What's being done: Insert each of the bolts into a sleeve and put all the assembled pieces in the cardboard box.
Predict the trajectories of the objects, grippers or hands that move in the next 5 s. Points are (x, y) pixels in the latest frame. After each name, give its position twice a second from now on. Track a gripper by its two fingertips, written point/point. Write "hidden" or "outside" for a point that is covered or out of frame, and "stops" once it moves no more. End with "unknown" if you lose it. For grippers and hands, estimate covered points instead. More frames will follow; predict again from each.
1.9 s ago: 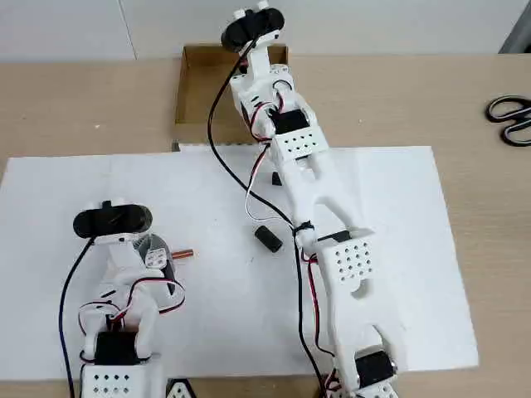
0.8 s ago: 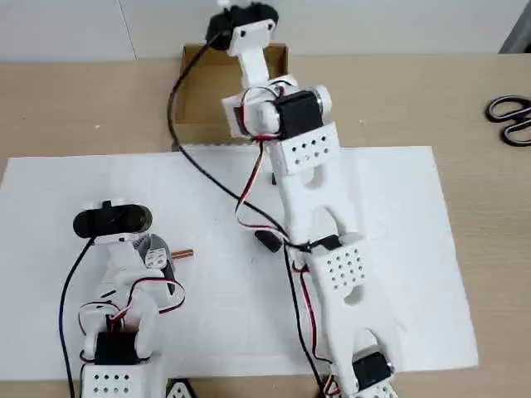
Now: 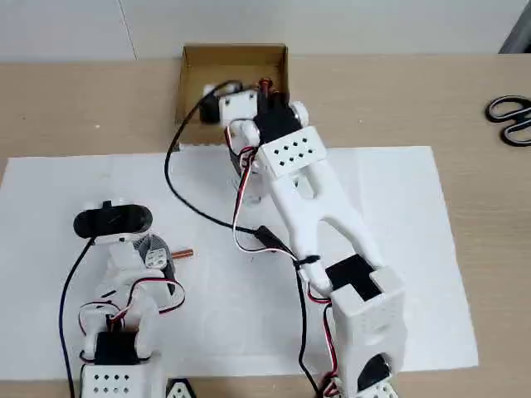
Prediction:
black sleeve: (268, 239) (268, 239) (268, 239) hidden (268, 239) (270, 242) (285, 227) hidden hidden hidden hidden
left gripper: (148, 235)/(153, 234) (148, 235)/(153, 234) (148, 235)/(153, 234) (148, 235)/(153, 234) (148, 235)/(153, 234) (148, 235)/(153, 234) (148, 235)/(153, 234) (146, 233)/(151, 232) (117, 216)/(123, 215) (99, 210)/(107, 209) (100, 219)/(113, 219)
right gripper: (241, 191)/(266, 177) (251, 231)/(275, 215) (256, 248)/(280, 228) (251, 252)/(277, 231) (259, 248)/(279, 232) (264, 248)/(278, 236) (279, 232)/(292, 221) (348, 219)/(364, 215) (385, 261)/(402, 261) (405, 280)/(421, 282) (417, 281)/(434, 285)

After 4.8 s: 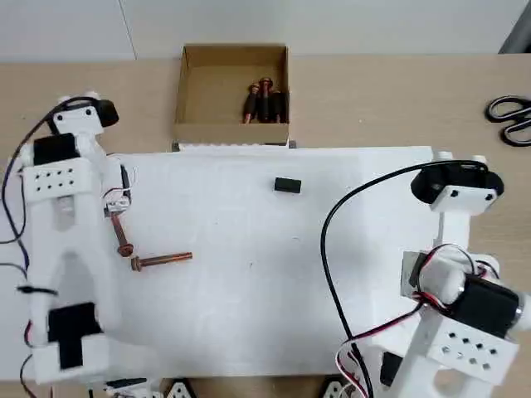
copper bolt: (119, 231) (119, 231) (119, 231) (119, 231) (119, 232) (116, 226) (112, 210) (124, 205) (128, 221) (124, 223) (120, 224)
left gripper: (100, 214)/(110, 214) (100, 228)/(116, 226) (106, 238)/(134, 237) (110, 238)/(132, 235) (113, 237)/(128, 235) (110, 230)/(122, 226) (106, 214)/(114, 205) (118, 210)/(121, 192) (111, 213)/(121, 179) (97, 212)/(110, 193) (86, 209)/(102, 207)
right gripper: (417, 281)/(434, 285) (417, 281)/(434, 285) (417, 281)/(434, 285) (417, 281)/(434, 285) (417, 281)/(434, 285) (415, 280)/(431, 284) (410, 279)/(426, 282) stops

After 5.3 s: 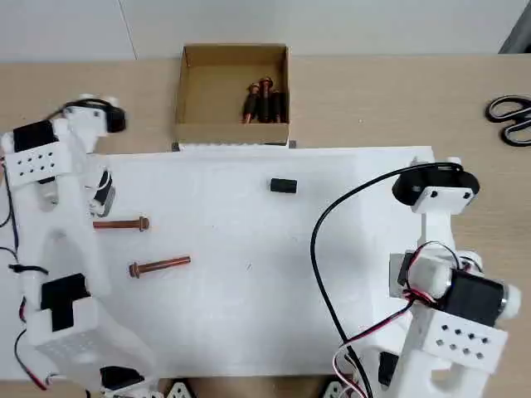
black sleeve: hidden hidden hidden hidden hidden hidden hidden hidden (408, 255) hidden (319, 246)
copper bolt: (120, 224) (120, 224) (120, 224) (120, 224) (120, 224) (121, 223) (122, 220) (127, 203) hidden (144, 186) (149, 197)
left gripper: (87, 203)/(104, 216) (95, 199)/(102, 226) (125, 211)/(131, 240) (129, 209)/(135, 232) (126, 210)/(131, 230) (126, 211)/(131, 227) (127, 212)/(131, 223) (127, 191)/(132, 201) (120, 171)/(128, 177) (138, 175)/(151, 175) (136, 184)/(152, 178)
right gripper: (407, 281)/(423, 284) (407, 279)/(423, 283) (407, 279)/(423, 283) (407, 279)/(423, 283) (407, 279)/(423, 283) (407, 279)/(423, 283) (407, 279)/(423, 283) (406, 275)/(423, 278) (391, 260)/(409, 259) (350, 262)/(368, 255) (309, 247)/(327, 240)

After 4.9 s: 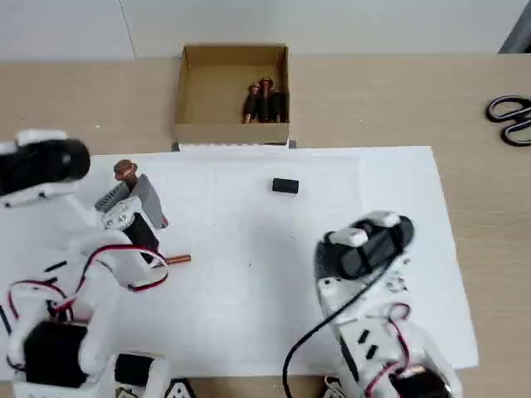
black sleeve: (330, 245) (276, 250) (254, 259) (241, 269) hidden hidden hidden (241, 273) (258, 261) (285, 242) (293, 196)
copper bolt: (140, 194) (182, 210) (205, 220) (223, 230) (228, 241) (232, 253) (236, 263) (241, 270) (258, 261) (285, 241) (293, 195)
left gripper: (128, 180)/(144, 175) (169, 198)/(184, 192) (192, 207)/(206, 202) (211, 215)/(225, 211) (218, 229)/(232, 227) (226, 244)/(240, 244) (229, 255)/(246, 260) (220, 255)/(246, 275) (190, 246)/(213, 264) (147, 232)/(159, 237) (133, 228)/(140, 228)
right gripper: (320, 246)/(338, 240) (264, 252)/(282, 244) (243, 262)/(262, 251) (231, 273)/(250, 259) (231, 273)/(250, 258) (232, 273)/(250, 258) (232, 273)/(251, 258) (232, 274)/(251, 258) (249, 262)/(268, 248) (276, 241)/(295, 232) (284, 196)/(302, 189)

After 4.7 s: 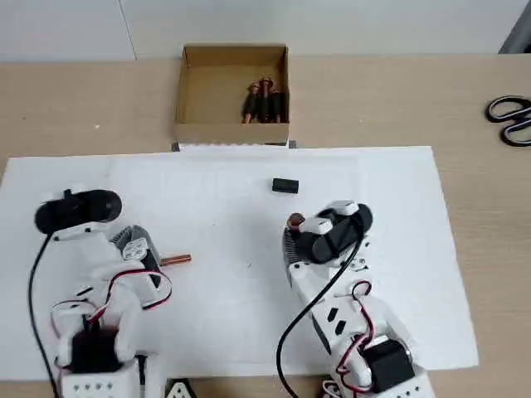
black sleeve: (296, 234) (290, 171) (285, 108) hidden hidden (221, 113) (209, 114) (196, 116) (192, 116) stops
copper bolt: (296, 233) (290, 170) (285, 106) (258, 75) hidden hidden hidden (192, 112) stops
left gripper: (130, 226)/(137, 226) (136, 230)/(142, 229) (141, 233)/(147, 233) (140, 233)/(146, 233) (139, 233)/(145, 233) (140, 233)/(146, 233) (140, 233)/(146, 233) (140, 233)/(146, 233) (137, 233)/(143, 233) stops
right gripper: (287, 232)/(305, 226) (282, 172)/(299, 165) (277, 112)/(293, 105) (251, 79)/(265, 75) (230, 103)/(244, 95) (224, 100)/(254, 85) (249, 131)/(268, 113) (274, 163)/(282, 141) (286, 184)/(289, 160) (283, 192)/(287, 168) (281, 194)/(285, 173)

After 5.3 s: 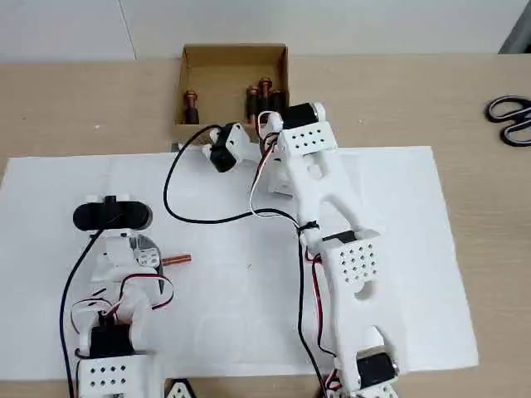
black sleeve: hidden hidden hidden hidden hidden hidden (383, 254) (381, 269) stops
left gripper: (134, 234)/(140, 234) (134, 234)/(140, 234) (134, 234)/(140, 234) (134, 234)/(140, 234) (134, 234)/(140, 234) (132, 227)/(138, 226) (99, 194)/(106, 192) (72, 181)/(79, 179) (79, 161)/(87, 156) (109, 217)/(116, 214) (116, 256)/(124, 254)
right gripper: (281, 195)/(285, 176) (281, 193)/(285, 178) (274, 192)/(279, 177) (289, 173)/(297, 160) (304, 154)/(316, 144) (343, 209)/(359, 205) (368, 248)/(388, 247) (370, 263)/(390, 265) stops

